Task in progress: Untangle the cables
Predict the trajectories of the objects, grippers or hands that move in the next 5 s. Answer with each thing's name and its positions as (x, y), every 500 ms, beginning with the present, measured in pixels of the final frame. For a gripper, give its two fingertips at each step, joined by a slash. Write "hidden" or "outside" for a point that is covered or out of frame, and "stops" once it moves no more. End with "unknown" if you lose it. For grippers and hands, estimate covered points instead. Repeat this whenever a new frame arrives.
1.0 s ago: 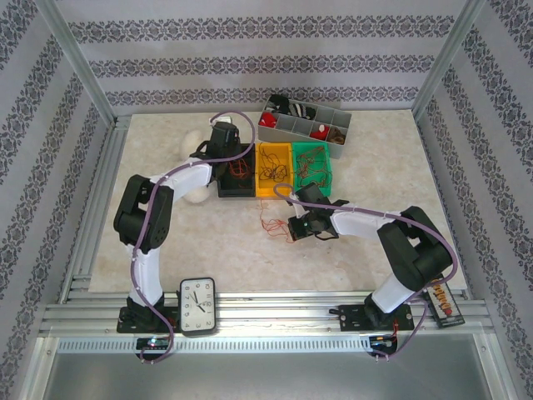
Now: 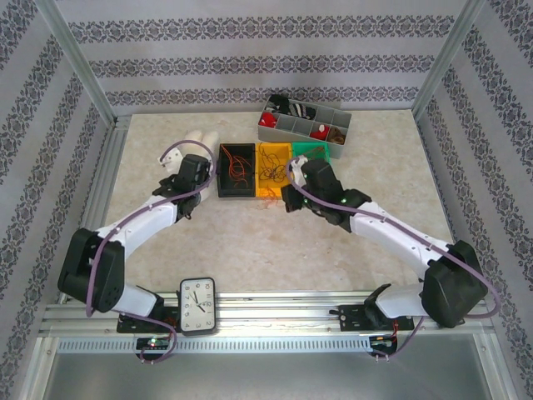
thin orange cable: (270, 198) (258, 171) (247, 145) (250, 159) (255, 183) (253, 186) (239, 159) (237, 160) (239, 168) stops
robot's left gripper: (171, 179)/(194, 167) (155, 179)/(176, 163) (151, 185)/(172, 169) (150, 185)/(172, 168) (152, 184)/(173, 168) (153, 185)/(173, 168) (153, 186)/(174, 170) (155, 187)/(177, 172) (132, 192)/(160, 177) (132, 206)/(161, 197) (143, 192)/(172, 187)
robot's right gripper: (284, 191)/(284, 191) (259, 156)/(260, 156) (252, 124)/(252, 124) (260, 151)/(261, 151) (278, 198)/(278, 198) (264, 162)/(264, 162) (248, 137)/(249, 137) (249, 160)/(261, 158) (344, 162)/(366, 165) (351, 186)/(380, 189) (346, 180)/(375, 181)

